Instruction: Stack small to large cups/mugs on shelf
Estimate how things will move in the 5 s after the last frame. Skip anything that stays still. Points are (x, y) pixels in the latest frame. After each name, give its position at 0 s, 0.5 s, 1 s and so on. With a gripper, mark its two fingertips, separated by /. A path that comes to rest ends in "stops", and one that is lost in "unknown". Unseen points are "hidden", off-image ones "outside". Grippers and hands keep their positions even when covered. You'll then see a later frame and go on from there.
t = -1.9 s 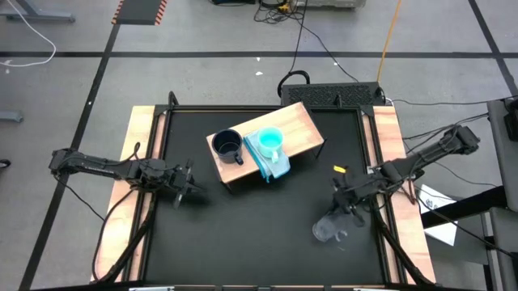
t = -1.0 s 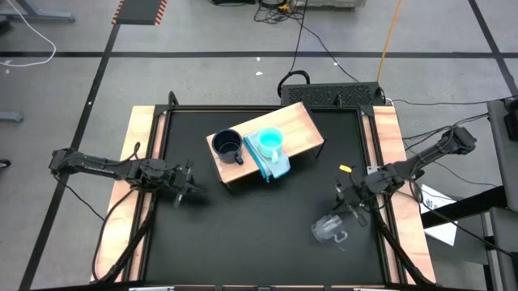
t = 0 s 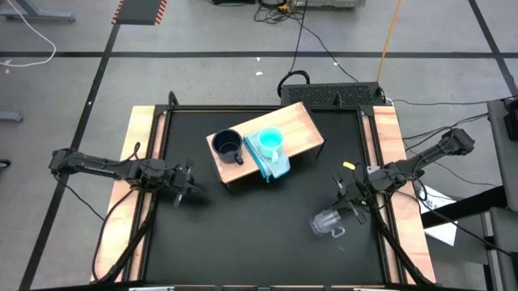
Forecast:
clear plastic mug: (326, 223) (323, 217) (320, 210) (316, 191) (312, 172) (309, 153) (307, 139) (305, 132) (303, 132) stops
right gripper: (328, 209)/(329, 211) (327, 202)/(328, 204) (325, 195)/(326, 197) (323, 177)/(323, 180) (321, 160)/(321, 162) (312, 138)/(312, 141) (309, 126)/(309, 129) (307, 119)/(307, 122) (304, 119)/(305, 122) (301, 119)/(302, 122) (299, 120)/(301, 123)

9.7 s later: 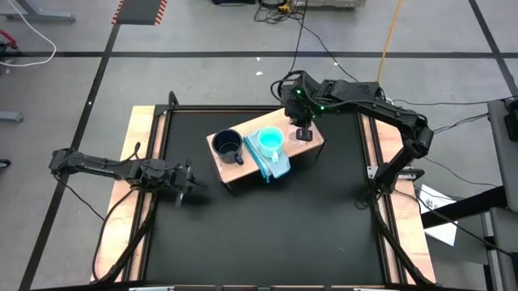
right gripper: (290, 120)/(297, 125) (292, 120)/(298, 125) (298, 119)/(302, 122) (320, 124)/(322, 127) (329, 136)/(330, 138) (327, 151)/(327, 153) (325, 162)/(325, 164) (322, 168)/(322, 170) (320, 171)/(320, 173) stops

